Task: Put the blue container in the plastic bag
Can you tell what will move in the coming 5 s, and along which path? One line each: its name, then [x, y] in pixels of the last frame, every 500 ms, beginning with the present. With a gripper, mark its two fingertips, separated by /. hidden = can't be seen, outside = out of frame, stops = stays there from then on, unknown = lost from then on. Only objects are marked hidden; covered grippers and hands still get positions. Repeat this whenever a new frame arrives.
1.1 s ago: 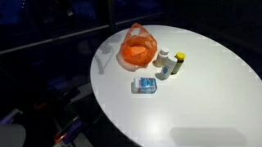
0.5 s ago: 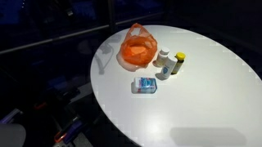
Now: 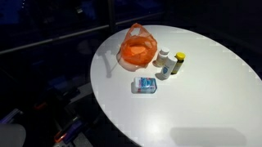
gripper: [83, 20]/[77, 12] [100, 24]/[94, 15] [117, 32]/[112, 22] [129, 55]/[124, 42] [140, 73]/[137, 57] [141, 88]/[139, 71] [140, 90]/[139, 73] [141, 93]/[140, 76] [145, 94]/[143, 78] [144, 95]/[142, 80] [147, 89]/[146, 79]

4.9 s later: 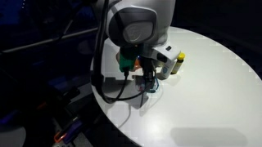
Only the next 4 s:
blue container with white lid: [147, 84] [151, 70] [147, 49] [137, 35] [136, 51] [138, 59] stops
gripper: [147, 90]/[145, 80] [152, 77]/[149, 68] [149, 52]/[146, 44] [139, 41]/[135, 33] [139, 47]/[135, 39] [137, 48]/[133, 38] [130, 47]/[127, 36] [125, 41]/[120, 30] [123, 21]/[109, 10]

